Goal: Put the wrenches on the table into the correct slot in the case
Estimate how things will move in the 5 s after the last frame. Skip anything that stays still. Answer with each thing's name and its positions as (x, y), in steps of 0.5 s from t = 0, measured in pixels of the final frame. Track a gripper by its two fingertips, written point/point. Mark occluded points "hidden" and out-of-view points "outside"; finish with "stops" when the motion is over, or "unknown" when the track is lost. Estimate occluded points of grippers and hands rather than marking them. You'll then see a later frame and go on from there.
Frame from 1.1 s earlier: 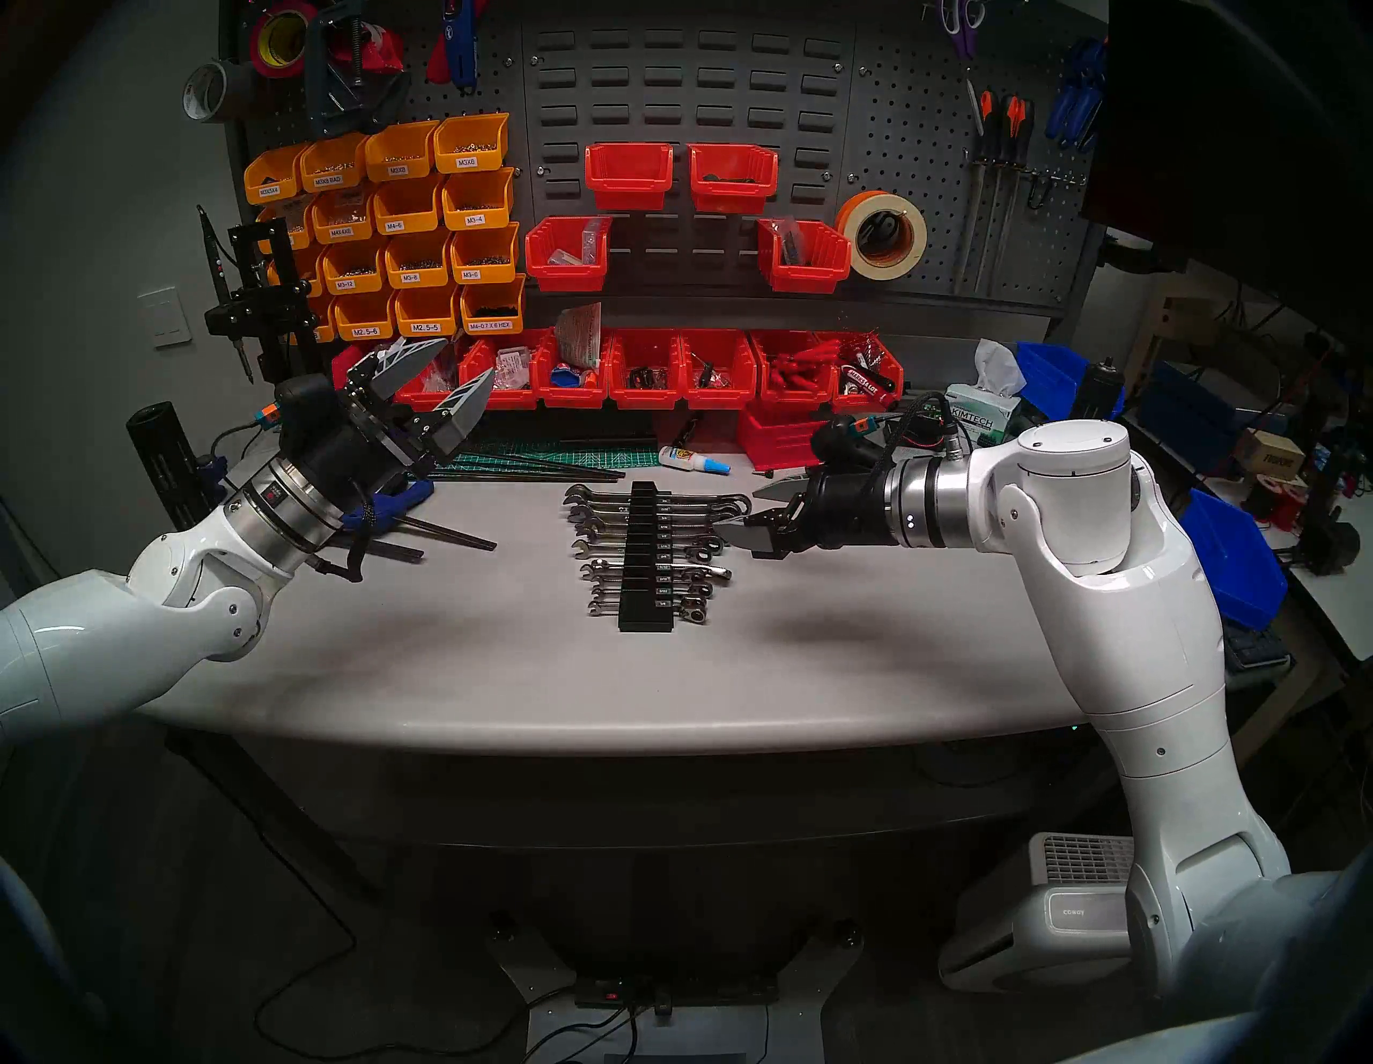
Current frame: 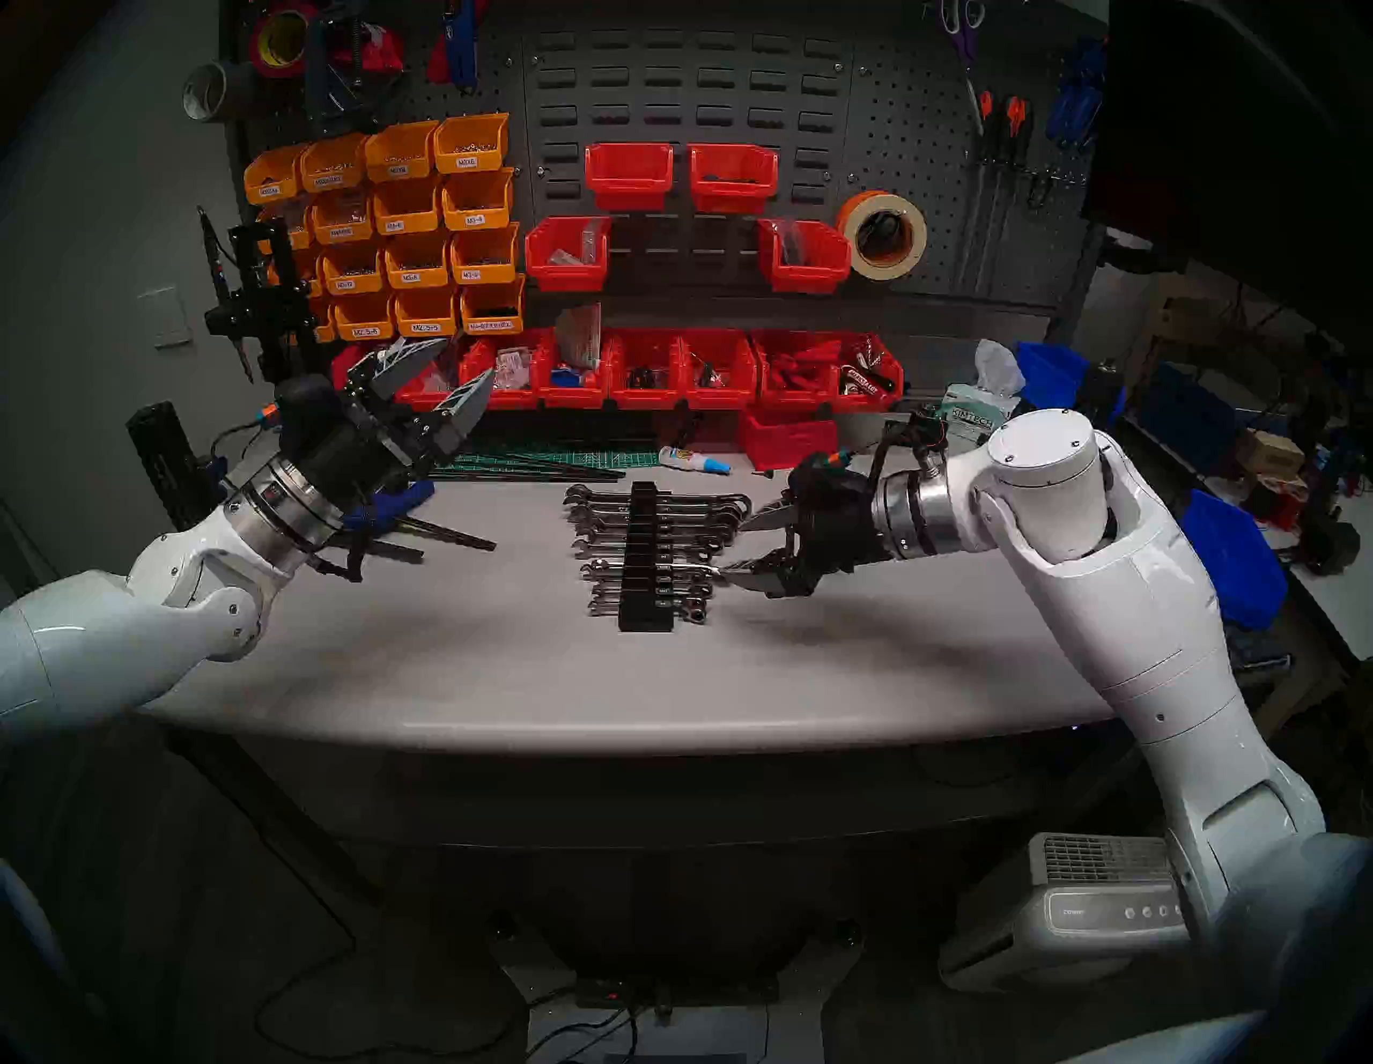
robot's right gripper: (775, 525)/(756, 572) (772, 530)/(759, 567) (759, 542)/(749, 574) (757, 553)/(749, 578) (757, 558)/(751, 578) (755, 560)/(749, 579) (751, 564)/(746, 582) (749, 567)/(746, 578) (750, 566)/(750, 567) (754, 553)/(754, 554) (750, 550)/(750, 551)

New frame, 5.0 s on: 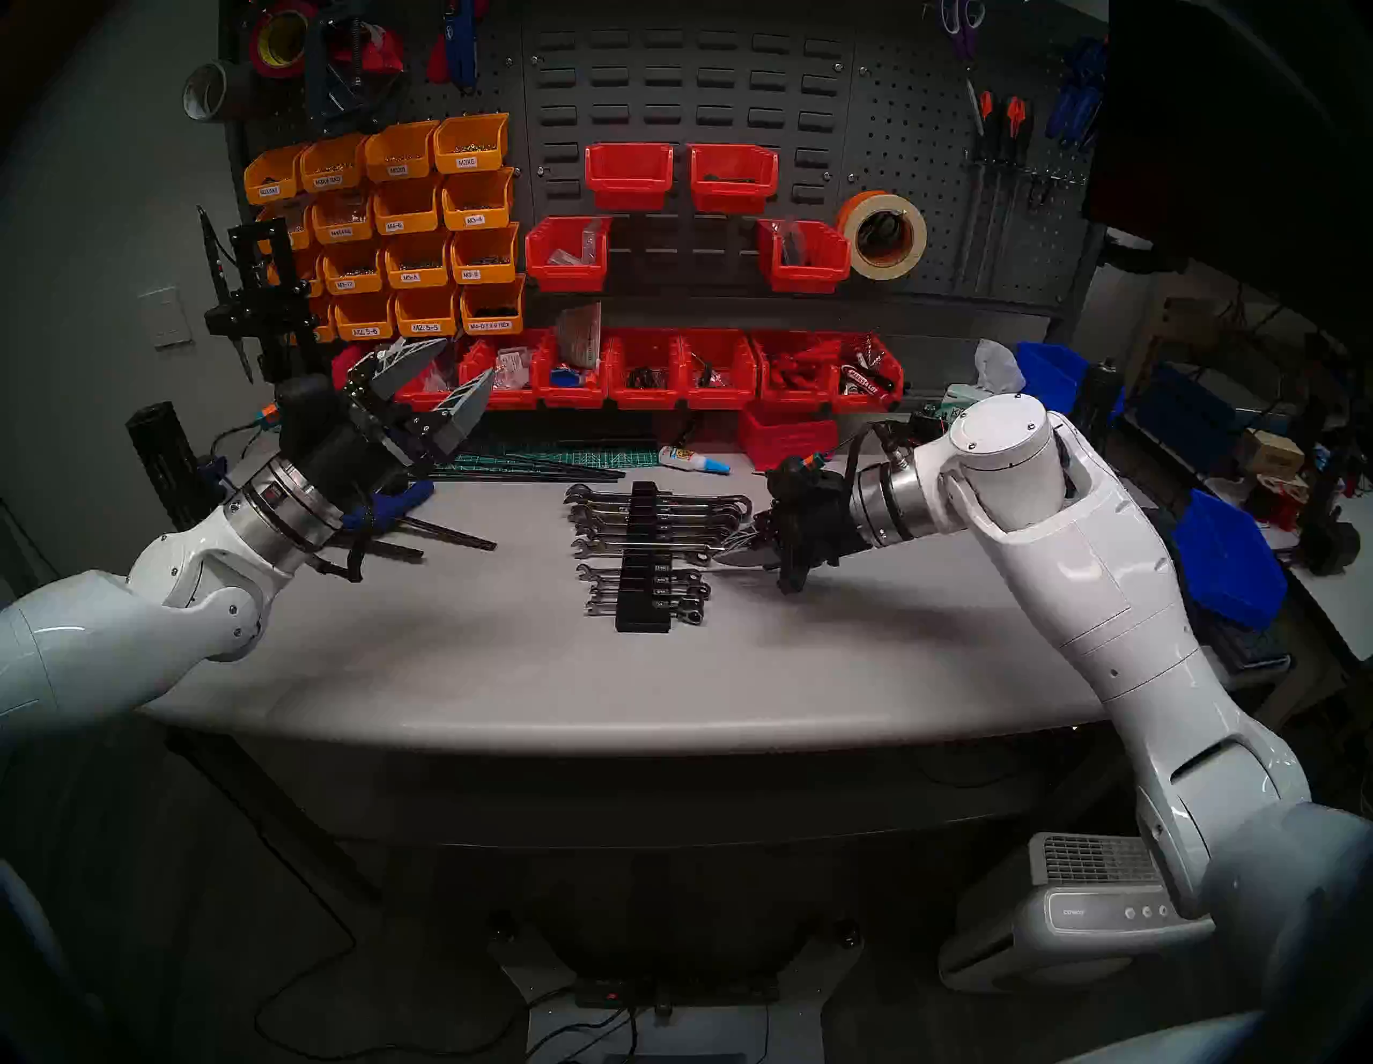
robot's right gripper: (750, 550)/(750, 551) (745, 551)/(744, 553) (740, 546)/(740, 547) (739, 537)/(739, 538) (738, 543)/(737, 544) (738, 547)/(737, 548) (735, 545)/(735, 547) (735, 542)/(733, 548) (739, 525)/(735, 539) (753, 447)/(736, 482) (771, 424)/(744, 467)

